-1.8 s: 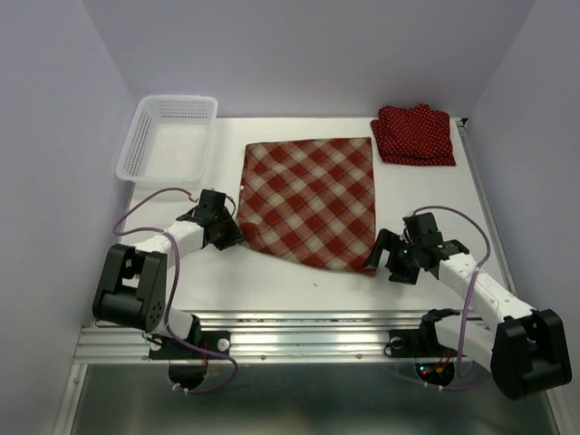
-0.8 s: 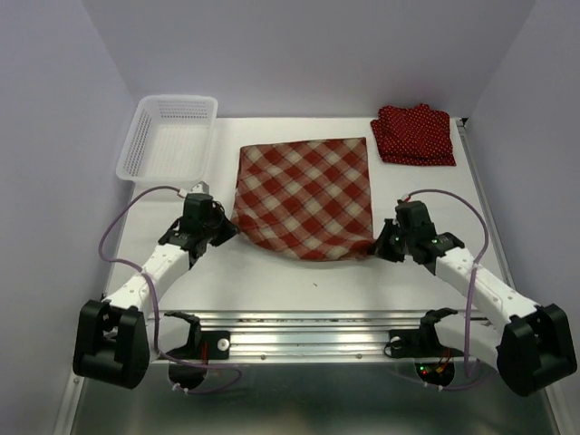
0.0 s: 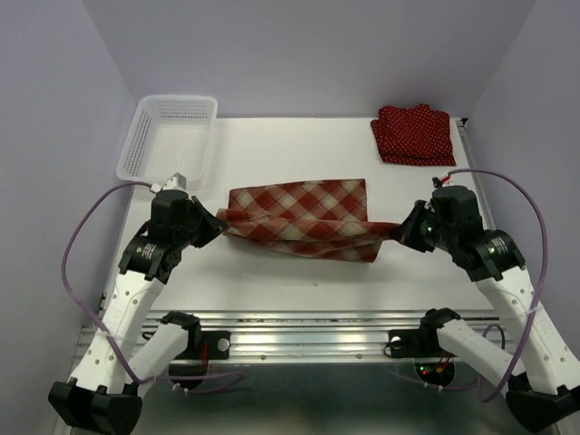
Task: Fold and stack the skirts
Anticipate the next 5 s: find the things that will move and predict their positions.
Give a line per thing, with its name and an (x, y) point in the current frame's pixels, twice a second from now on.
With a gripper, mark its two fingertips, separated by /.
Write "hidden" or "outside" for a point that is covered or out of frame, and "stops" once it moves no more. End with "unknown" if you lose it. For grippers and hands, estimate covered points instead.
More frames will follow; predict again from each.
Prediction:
red plaid skirt: (306, 218) (304, 212) (310, 111) (312, 153) (314, 196) (315, 225) (315, 225) (315, 225) (315, 225) (314, 219) (332, 214)
robot's left gripper: (224, 224)/(224, 224) (228, 187)/(228, 187) (208, 91)/(208, 91) (189, 124)/(189, 124) (226, 162)/(244, 147) (238, 165)/(263, 151) (214, 244)/(240, 230) (223, 257)/(247, 242) (228, 252)/(252, 237) stops
robot's right gripper: (393, 233)/(393, 233) (386, 186)/(386, 186) (424, 89)/(424, 89) (455, 111)/(455, 111) (393, 138)/(393, 138) (362, 160)/(390, 166) (353, 237)/(379, 241) (358, 276)/(383, 284) (354, 288)/(372, 294) (362, 252)/(362, 252) (403, 237)/(403, 237)

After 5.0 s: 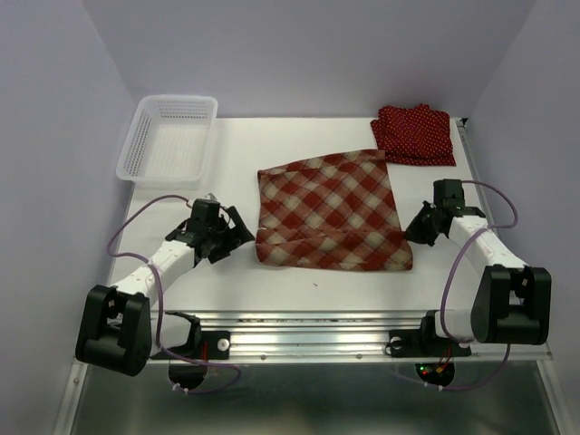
red plaid skirt: (332, 214) (332, 215) (332, 216) (333, 215) (333, 214) (329, 216) (328, 217) (328, 217) (328, 217) (331, 209) (325, 191)
robot's left gripper: (230, 252)/(253, 238) (243, 262)/(263, 251) (248, 267)/(267, 260) (259, 267)/(270, 264) (270, 255)/(270, 255) (266, 263)/(266, 263) (265, 263)/(267, 263) (258, 273)/(270, 268) (259, 272)/(270, 266) (264, 257)/(264, 257) (259, 154)/(259, 154)
robot's right gripper: (403, 237)/(403, 237) (401, 240)/(401, 240) (403, 242)/(403, 242) (404, 240)/(404, 240) (404, 238)/(406, 239) (399, 245)/(418, 259) (398, 264)/(406, 270) (401, 265)/(401, 265) (400, 264)/(401, 265) (404, 236)/(404, 236) (460, 144)/(460, 144)

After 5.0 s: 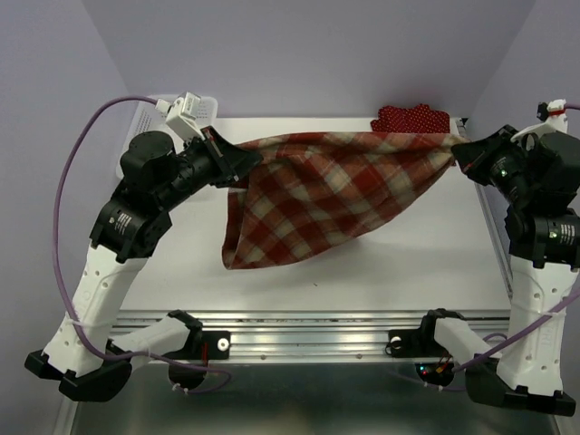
red plaid skirt: (324, 191) (321, 153) (317, 131) (314, 169) (312, 192) (312, 192) (311, 192) (310, 190) (314, 181) (315, 175) (315, 174)
robot's left gripper: (259, 154)/(259, 154) (254, 93)/(254, 93) (243, 161)/(243, 161) (218, 230)/(244, 217) (221, 204)/(246, 192) (233, 173)/(254, 164) (241, 174)/(250, 170) (248, 162)/(248, 162) (253, 141)/(253, 141) (256, 140)/(259, 139) (243, 145)/(267, 136)
robot's right gripper: (460, 144)/(460, 144) (421, 97)/(421, 97) (405, 169)/(406, 169) (397, 210)/(420, 225) (372, 182)/(398, 188) (354, 158)/(375, 158) (355, 156)/(363, 155) (359, 155)/(359, 155) (373, 129)/(373, 129) (369, 132)/(375, 133) (355, 133)/(382, 135)

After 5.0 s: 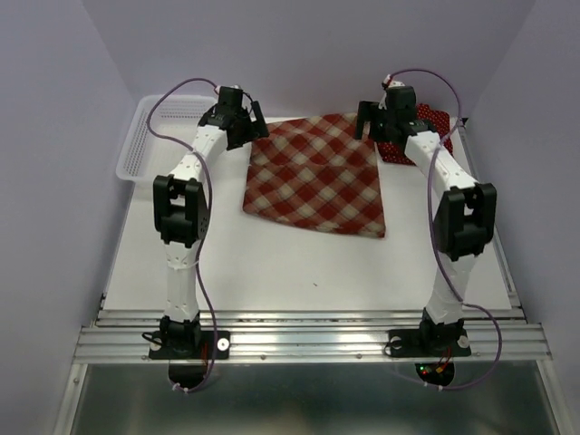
red plaid skirt: (315, 174) (315, 174) (315, 174) (315, 175) (317, 189) (319, 206) (318, 211) (312, 207) stops
robot's left gripper: (243, 145)/(267, 136) (229, 216)/(254, 204) (234, 220)/(257, 207) (247, 211)/(250, 209) (242, 238)/(242, 238) (236, 225)/(236, 225) (238, 196)/(238, 196) (239, 180)/(239, 180) (225, 179)/(248, 164) (229, 201)/(254, 189) (229, 211)/(253, 202)
robot's right gripper: (355, 133)/(382, 135) (373, 209)/(400, 219) (370, 221)/(395, 233) (377, 230)/(386, 235) (393, 243)/(393, 243) (412, 234)/(412, 234) (402, 188)/(402, 188) (387, 171)/(387, 171) (367, 158)/(386, 163) (344, 185)/(370, 187) (340, 197)/(365, 198)

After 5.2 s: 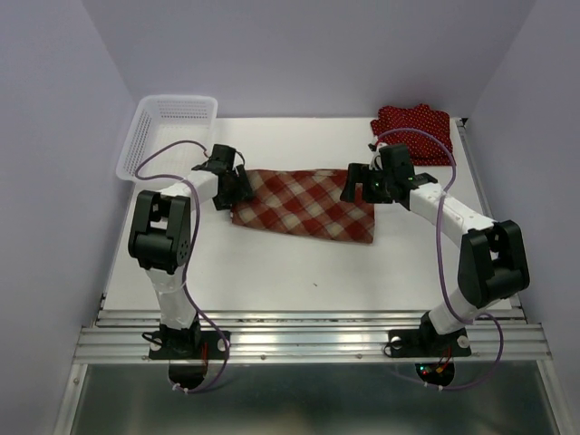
robot's left gripper: (231, 207)/(250, 199) (250, 205)/(250, 205) (249, 195)/(249, 195) (250, 188)/(250, 188) (244, 188)/(245, 188) (246, 180)/(247, 180) (265, 180)/(266, 180) (316, 187)/(317, 187) (332, 201)/(333, 201) (328, 203)/(352, 202) (300, 167)/(329, 163)
robot's right gripper: (340, 198)/(365, 198) (341, 198)/(354, 198) (309, 210)/(310, 210) (280, 220)/(281, 220) (316, 191)/(344, 195) (348, 215)/(370, 220) (346, 224)/(349, 225) (341, 224)/(343, 225) (340, 225)/(343, 225) (347, 216)/(369, 221) (335, 198)/(362, 201)

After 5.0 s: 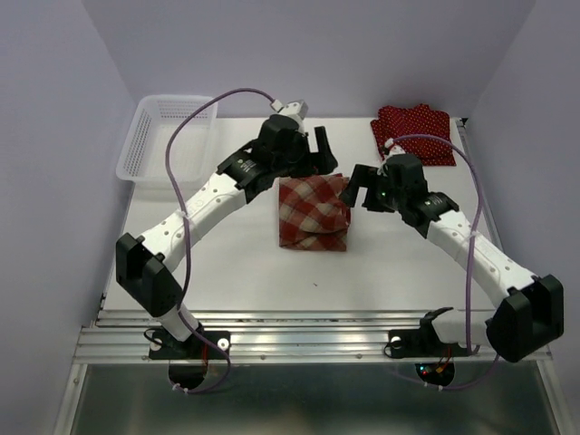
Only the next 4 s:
red plaid skirt: (314, 212) (314, 212) (320, 216) (322, 218) (321, 220) (319, 224) stops
robot's left gripper: (307, 166)/(336, 163) (262, 195)/(289, 187) (264, 194)/(291, 187) (285, 161)/(311, 160) (295, 183)/(318, 183) (274, 223)/(298, 219) (256, 231)/(282, 223) (297, 187)/(321, 183) (292, 213)/(314, 207)
robot's right gripper: (339, 197)/(366, 200) (301, 209)/(324, 208) (320, 233)/(345, 235) (320, 230)/(342, 228) (318, 260)/(342, 259) (337, 236)/(361, 238) (347, 232)/(371, 230) (322, 208)/(343, 213) (333, 219)/(353, 228)

